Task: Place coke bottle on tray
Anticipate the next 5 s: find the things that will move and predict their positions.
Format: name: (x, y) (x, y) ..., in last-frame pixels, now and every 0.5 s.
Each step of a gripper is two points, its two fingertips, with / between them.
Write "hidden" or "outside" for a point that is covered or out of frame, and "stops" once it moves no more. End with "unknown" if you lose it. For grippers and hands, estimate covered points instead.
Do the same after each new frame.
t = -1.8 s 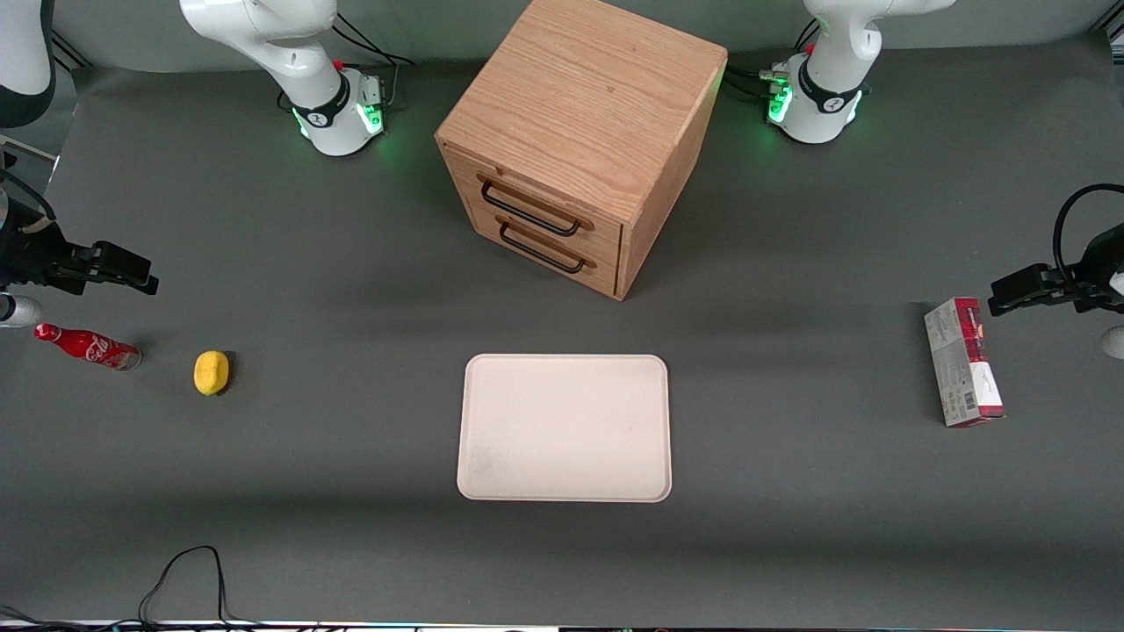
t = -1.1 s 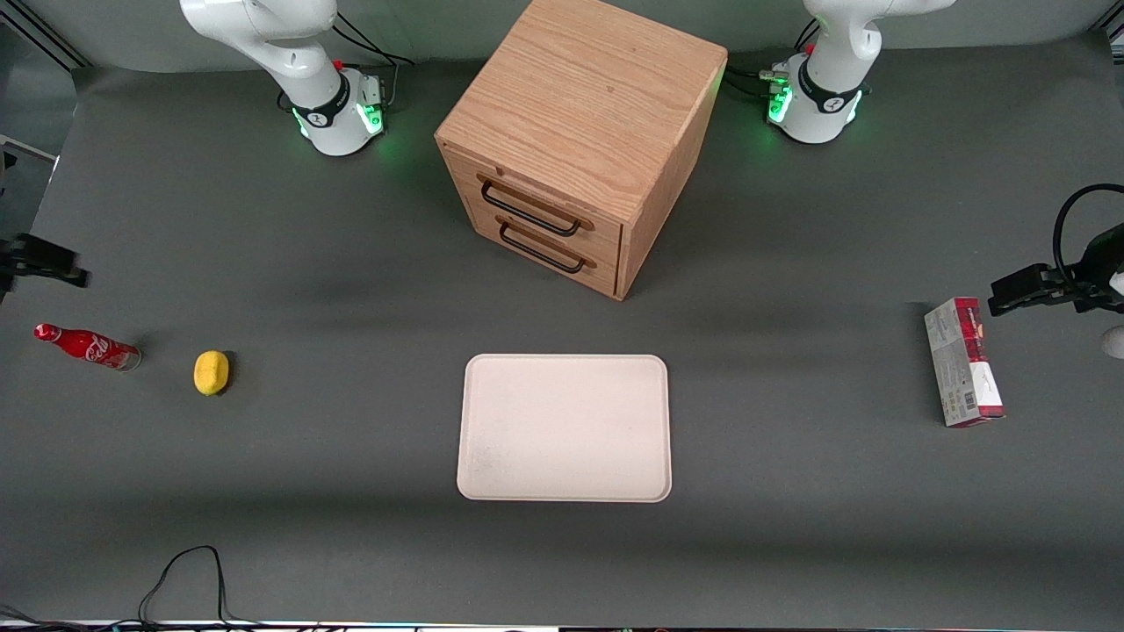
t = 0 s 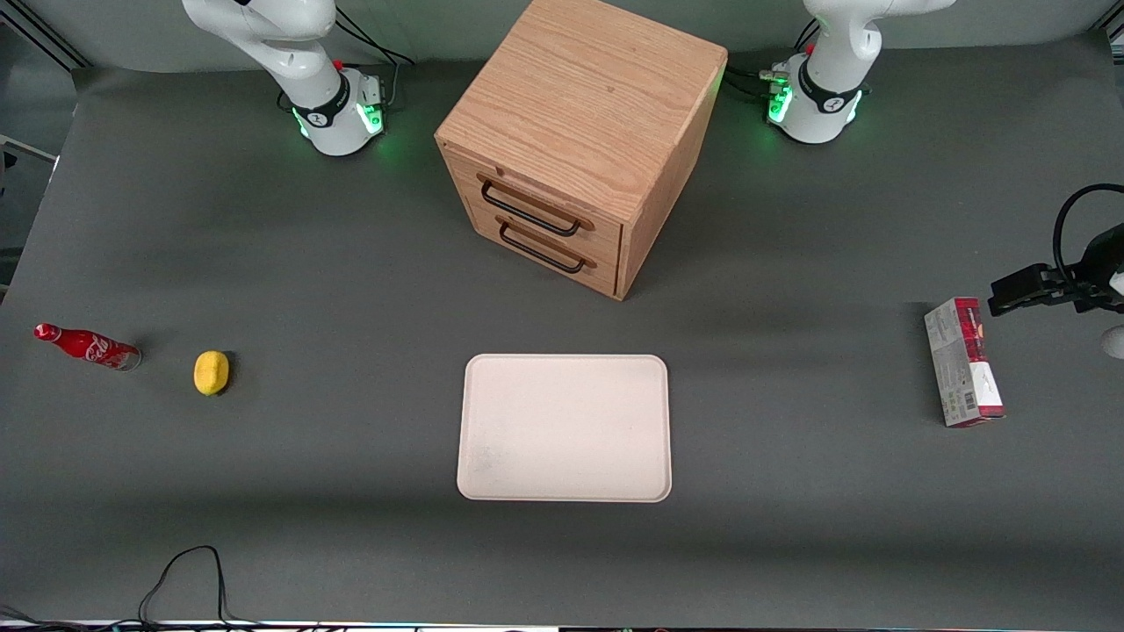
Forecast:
red coke bottle: (93, 348) (93, 348) (93, 348) (93, 348) (93, 348) (93, 348) (93, 348) (71, 338) (34, 321) hidden (40, 316)
gripper: outside outside outside outside/(4, 292) (12, 330)/(61, 326) (30, 338)/(77, 334) (37, 338)/(79, 334) (55, 339)/(71, 337) (21, 331)/(38, 328) outside outside

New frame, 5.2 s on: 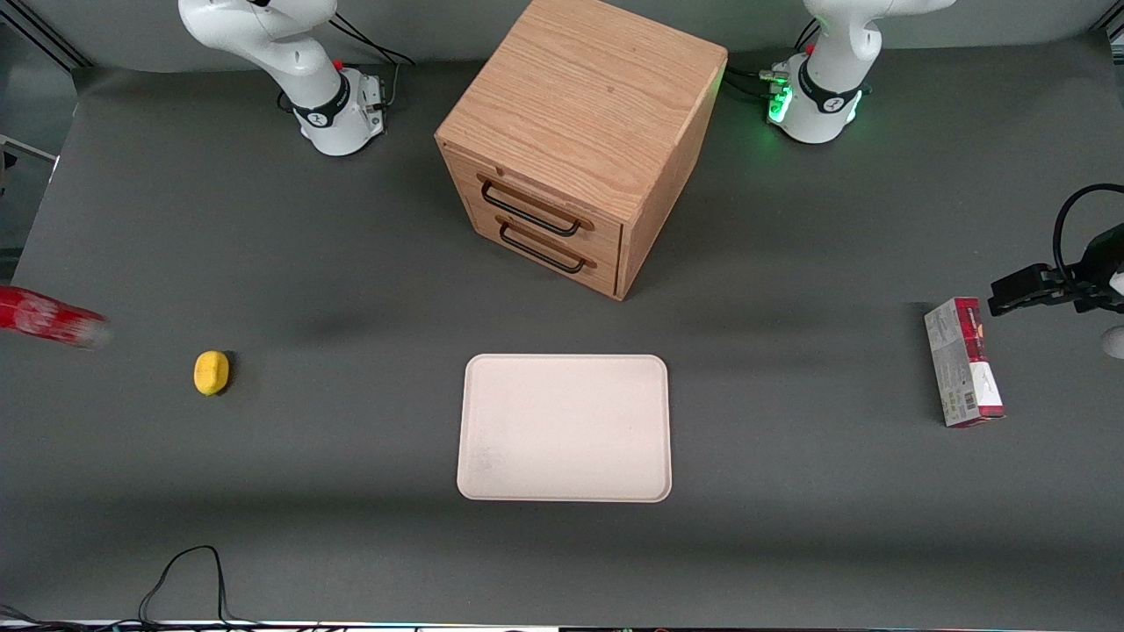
red coke bottle: (40, 316) (276, 344) (430, 349) (450, 397) (470, 444) (476, 453) stops
gripper: outside (237, 332)/(261, 328) (402, 333)/(426, 329) (437, 402)/(458, 400) (459, 441)/(478, 439) (460, 443)/(479, 441) (446, 442)/(493, 438) (395, 375)/(460, 368) (300, 312)/(371, 308) (183, 281)/(247, 281) (141, 276)/(204, 277)

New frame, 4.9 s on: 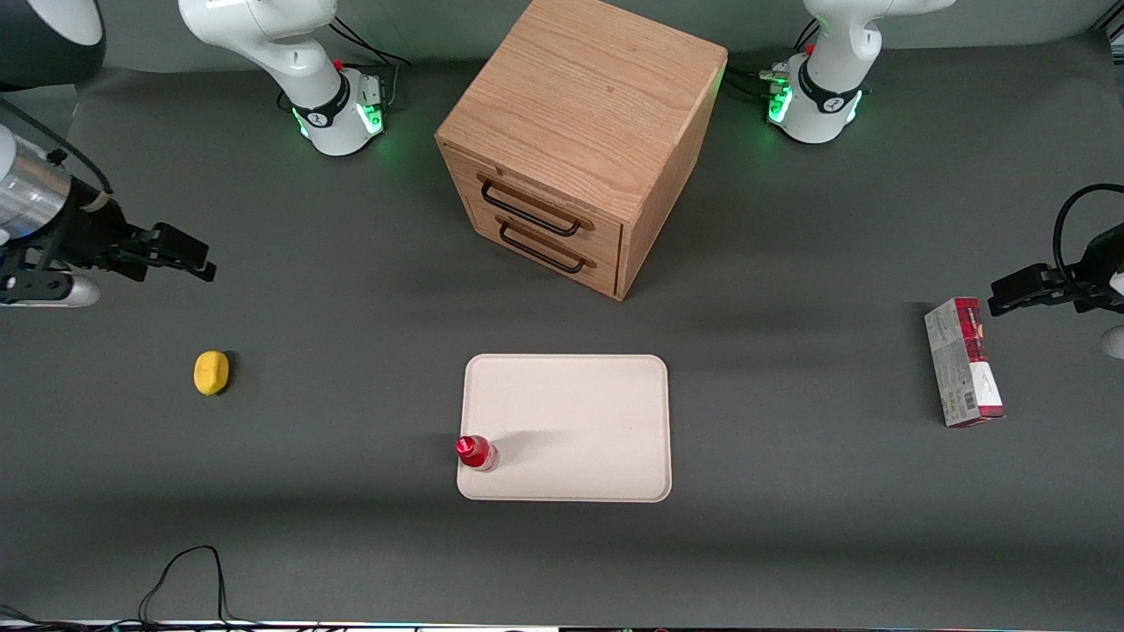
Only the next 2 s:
gripper: (149, 276)/(212, 276) (113, 278)/(175, 281) (120, 278)/(181, 281) (114, 278)/(175, 282) (96, 278)/(162, 283)

